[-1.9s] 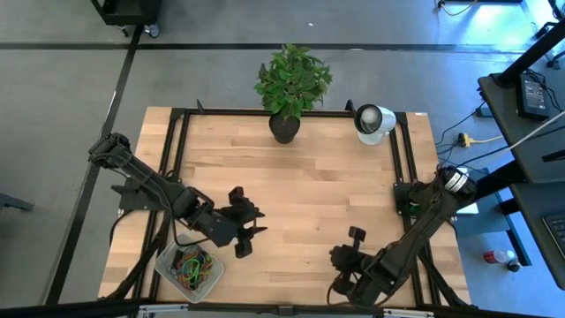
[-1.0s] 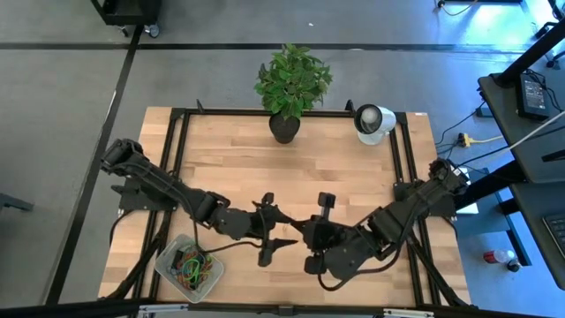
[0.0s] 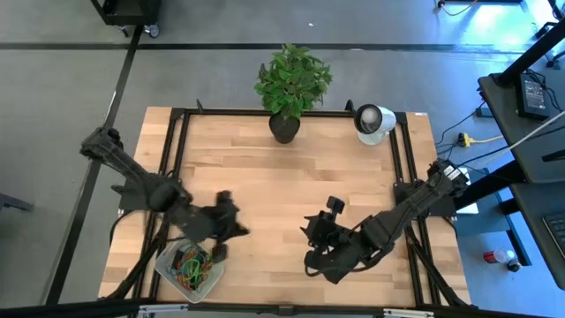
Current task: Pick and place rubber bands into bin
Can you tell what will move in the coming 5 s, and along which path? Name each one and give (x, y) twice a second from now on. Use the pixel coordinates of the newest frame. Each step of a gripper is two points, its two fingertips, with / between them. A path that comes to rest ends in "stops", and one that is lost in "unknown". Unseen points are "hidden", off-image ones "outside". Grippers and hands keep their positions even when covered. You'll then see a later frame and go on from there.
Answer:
yellow rubber band: (248, 233) hidden (188, 267) stops
robot's left gripper: (253, 232)/(253, 232) (191, 264)/(191, 264) (181, 264)/(183, 267) (196, 239)/(199, 247) (225, 194)/(225, 194) (231, 184)/(231, 184) (217, 176)/(217, 176) (223, 184)/(223, 184) stops
robot's right gripper: (301, 227)/(305, 218) (296, 244)/(299, 238) (291, 244)/(294, 237) (290, 244)/(292, 237) (282, 232)/(282, 231) (277, 230)/(277, 230) (276, 230)/(277, 230) (278, 230)/(278, 230) (313, 214)/(313, 214) (331, 200)/(331, 200) (346, 184)/(346, 184)

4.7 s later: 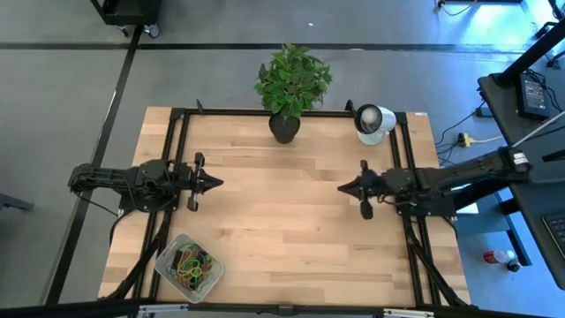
robot's right gripper: (337, 190)/(337, 190) (352, 181)/(352, 181) (355, 184)/(355, 184) stops

